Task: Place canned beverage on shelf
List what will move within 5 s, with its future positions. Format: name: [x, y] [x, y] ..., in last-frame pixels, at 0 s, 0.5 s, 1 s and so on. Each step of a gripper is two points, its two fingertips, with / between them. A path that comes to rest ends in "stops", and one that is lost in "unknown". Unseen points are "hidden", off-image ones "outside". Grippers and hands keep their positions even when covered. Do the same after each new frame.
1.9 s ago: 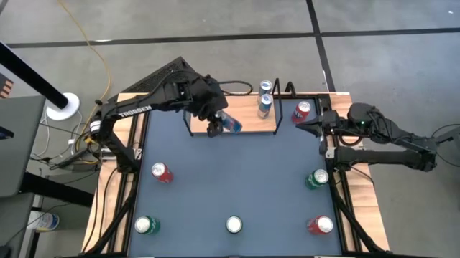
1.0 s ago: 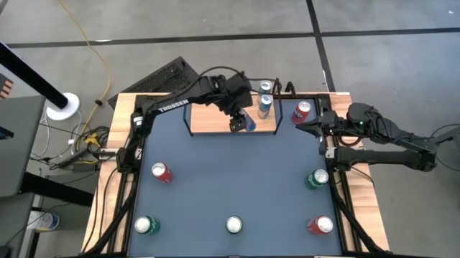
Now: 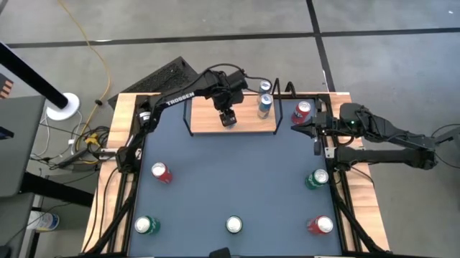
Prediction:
robot's left gripper: [226, 107]/[229, 116] [223, 107]/[226, 116] [220, 108]/[223, 117] [222, 106]/[226, 118] [228, 96]/[232, 109] [217, 76]/[224, 89] [190, 76]/[199, 90] [164, 91]/[175, 104] [159, 107]/[169, 119] [161, 110]/[171, 122] [161, 110]/[171, 122]
robot's right gripper: [291, 128]/[291, 128] [291, 128]/[291, 128] [291, 128]/[291, 128] [291, 128]/[291, 128] [291, 128]/[291, 128] [284, 130]/[284, 130] [262, 130]/[262, 130] [235, 115]/[235, 115] [220, 113]/[221, 108] [219, 112]/[223, 98] [218, 119]/[221, 105]

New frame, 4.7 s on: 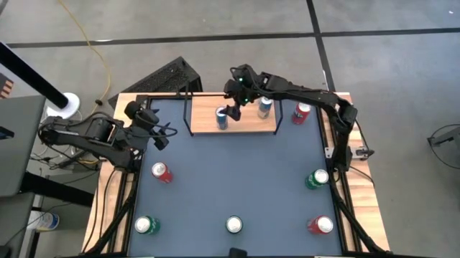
blue and silver can: [222, 119] [222, 119] [222, 119] [225, 118] [232, 117] [240, 116] [251, 118] [262, 120] [264, 119] stops
robot's right gripper: [220, 113]/[223, 99] [217, 120]/[220, 106] [215, 120]/[219, 107] [216, 116]/[219, 108] [220, 115]/[223, 108] [237, 113]/[239, 105] [256, 118]/[259, 110] [257, 118]/[260, 110] [259, 116]/[262, 108] stops

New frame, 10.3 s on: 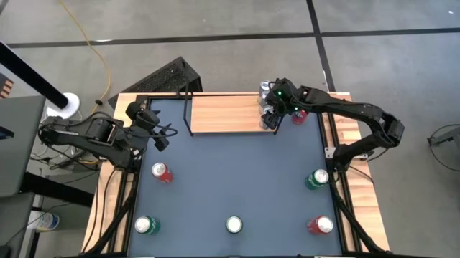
robot's left gripper: [162, 111]/[172, 123] [162, 111]/[172, 123] [162, 111]/[172, 123] [162, 111]/[172, 123] [162, 111]/[172, 123] [162, 111]/[172, 123] [162, 111]/[172, 123] [165, 114]/[174, 126] [182, 147]/[185, 162] [196, 180]/[196, 196] [225, 214]/[221, 229]
robot's right gripper: [262, 116]/[268, 107] [261, 115]/[269, 102] [262, 111]/[270, 96] [268, 135]/[270, 124] [270, 127]/[270, 127] [268, 122]/[268, 122] [266, 119]/[266, 119] [267, 128]/[267, 128] [270, 162]/[270, 162] [270, 186]/[270, 186] [268, 185]/[268, 185]

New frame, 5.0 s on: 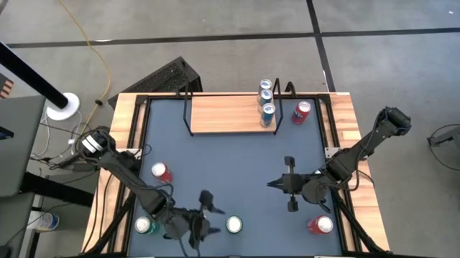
green soda can: [234, 224] [234, 224] [234, 224] [234, 224] [234, 224] [234, 224] [234, 224] [234, 224] [235, 221] [236, 222] [223, 178]
robot's left gripper: [225, 214]/[221, 229] [226, 225]/[219, 241] [226, 218]/[220, 235] [237, 222]/[232, 238] [240, 222]/[232, 237] [244, 213]/[237, 230] [244, 216]/[235, 231] [243, 214]/[234, 233] [243, 212]/[235, 231] [244, 217]/[237, 231] [239, 167]/[236, 184]
robot's right gripper: [268, 185]/[268, 185] [268, 182]/[268, 182] [267, 182]/[267, 182] [265, 184]/[265, 184] [263, 183]/[263, 183] [263, 185]/[263, 185] [264, 177]/[264, 177] [264, 176]/[264, 176] [263, 176]/[263, 176] [263, 175]/[263, 175] [252, 151]/[252, 151]

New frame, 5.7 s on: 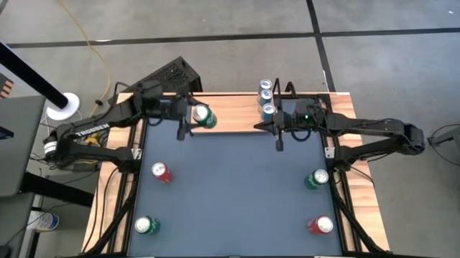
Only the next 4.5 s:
green soda can: [205, 116] [211, 110] [217, 104] [224, 98] [228, 100] [232, 102] stops
robot's left gripper: [207, 105]/[207, 121] [202, 93]/[204, 108] [194, 74]/[199, 89] [223, 87]/[226, 101] [242, 91]/[243, 103] [239, 95]/[240, 107] stops
robot's right gripper: [254, 127]/[254, 127] [267, 94]/[267, 94] [275, 80]/[275, 80] [276, 96]/[276, 96] [275, 102]/[275, 102] [274, 105]/[274, 105] [273, 109]/[273, 109] stops

